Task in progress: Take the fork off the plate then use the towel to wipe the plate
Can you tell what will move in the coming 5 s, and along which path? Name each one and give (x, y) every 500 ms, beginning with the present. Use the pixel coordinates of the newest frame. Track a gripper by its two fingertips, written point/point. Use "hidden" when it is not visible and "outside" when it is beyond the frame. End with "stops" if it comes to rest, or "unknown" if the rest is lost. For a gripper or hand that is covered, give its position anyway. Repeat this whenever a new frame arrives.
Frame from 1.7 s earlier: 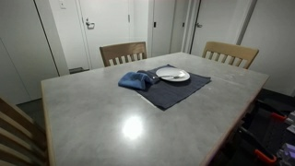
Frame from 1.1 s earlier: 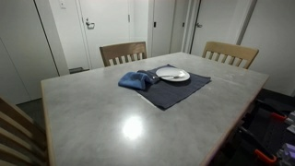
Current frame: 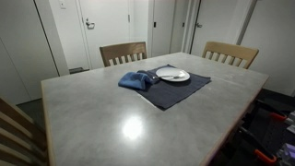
gripper: outside (247, 7)/(262, 4) (246, 7)/(261, 3) (238, 6)/(252, 5) (225, 14)/(237, 15) (214, 22)/(225, 25) (206, 32)/(217, 35) (205, 32)/(216, 34) (197, 35)/(207, 39) (183, 43)/(193, 47) (174, 52)/(184, 57)

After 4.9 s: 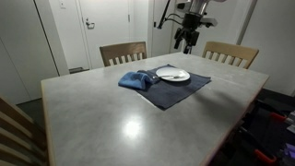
silver fork: (168, 77) (168, 77) (168, 77) (168, 77) (168, 77) (168, 77) (168, 77) (168, 76) (168, 74) (168, 71) (167, 69)
gripper: (176, 49)/(186, 54) (172, 62)/(181, 66) (171, 65)/(181, 69) (171, 68)/(180, 72) (170, 72)/(179, 77) (169, 73)/(177, 78) (168, 77)/(175, 81) (169, 77)/(172, 79) (171, 77)/(172, 78) (170, 74)/(171, 74) (169, 72)/(170, 72)

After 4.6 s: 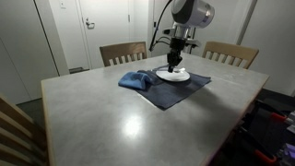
silver fork: (168, 70) (168, 72) (171, 83) (170, 88) (170, 91) stops
gripper: (170, 72)/(171, 73) (170, 74)/(171, 74) (175, 84)/(176, 85) (174, 92)/(175, 93) (173, 93)/(174, 93) (169, 91)/(176, 93) (164, 77)/(178, 81) (164, 67)/(174, 70) (162, 65)/(171, 66) (162, 61)/(171, 63) (161, 57)/(165, 56)

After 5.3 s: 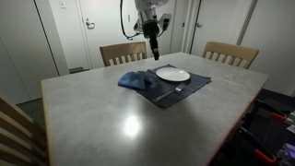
gripper: (157, 61)/(157, 58) (155, 62)/(155, 60) (153, 60)/(149, 62) (148, 64)/(140, 69) (147, 68)/(139, 74) (148, 71)/(140, 76) (147, 71)/(139, 77) (142, 72)/(132, 77) (143, 75)/(132, 81) (141, 79)/(136, 82) (139, 80)/(138, 81)

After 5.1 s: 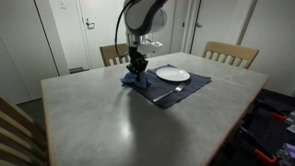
blue towel: (136, 80) (139, 74) (145, 69) (158, 66) (170, 67) (177, 71) (183, 76) (185, 77) (183, 77) (179, 75) (176, 74)
gripper: (140, 80)/(138, 80) (142, 76)/(140, 77) (146, 67)/(145, 68) (160, 66)/(159, 67) (171, 65)/(170, 66) (177, 71)/(176, 72) (185, 77)/(184, 78) (188, 77)/(186, 78) (184, 78)/(183, 78) (179, 77)/(178, 78) (179, 76)/(177, 77)

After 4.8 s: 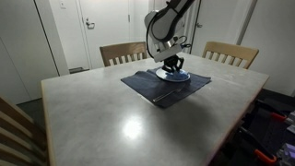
blue towel: (176, 74) (176, 74) (166, 72) (158, 72) (162, 75) (173, 77) (180, 78) (179, 76) (175, 74) (166, 72) (161, 71)
gripper: (179, 77)/(178, 77) (178, 76)/(176, 76) (167, 73)/(166, 73) (159, 73)/(158, 73) (164, 77)/(162, 77) (178, 79)/(176, 80) (183, 80)/(181, 80) (183, 78)/(182, 79) (177, 74)/(175, 75) (166, 72)/(165, 72) (162, 75)/(161, 75)

